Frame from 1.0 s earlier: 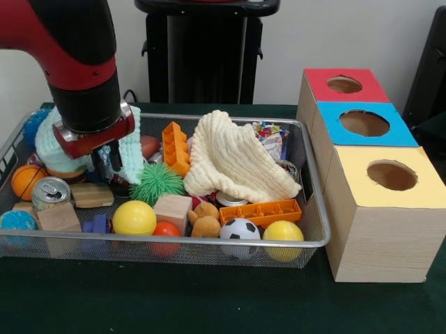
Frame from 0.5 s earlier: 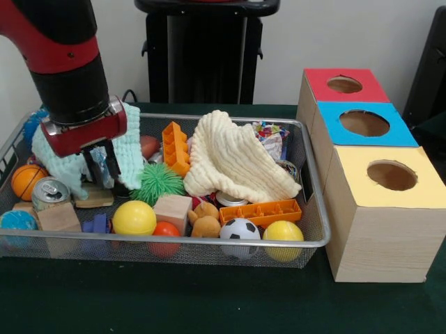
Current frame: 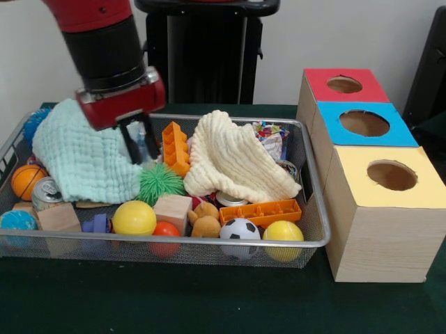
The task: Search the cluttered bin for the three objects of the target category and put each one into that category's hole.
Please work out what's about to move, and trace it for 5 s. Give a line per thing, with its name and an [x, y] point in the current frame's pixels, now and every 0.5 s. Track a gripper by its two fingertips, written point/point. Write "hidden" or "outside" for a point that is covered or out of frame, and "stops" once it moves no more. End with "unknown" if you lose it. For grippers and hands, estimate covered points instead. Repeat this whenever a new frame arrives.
crumpled blue plastic wrapper: [140, 143] [247, 128] [319, 120] [336, 91] [342, 78] [353, 81] [365, 98] [370, 115] [367, 121] stops
gripper: [144, 163]/[140, 165] [248, 146]/[243, 148] [323, 137]/[319, 138] [341, 111]/[337, 112] [344, 86]/[340, 88] [355, 91]/[350, 92] [371, 111]/[366, 113] [378, 130]/[374, 131] [370, 137]/[366, 138] [381, 136]/[363, 141] [385, 137]/[359, 143]

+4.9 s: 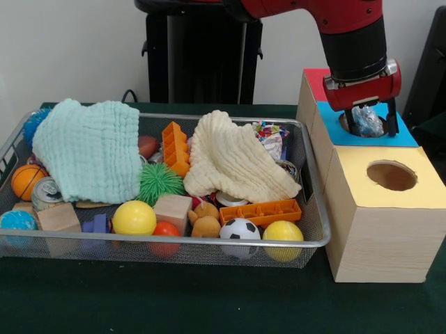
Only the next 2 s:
crumpled blue plastic wrapper: [367, 122] [363, 117] [362, 114] hidden hidden
gripper: [386, 137]/[360, 143] [385, 136]/[359, 142] [371, 109]/[344, 116] [348, 78]/[319, 85] [321, 76]/[292, 81]

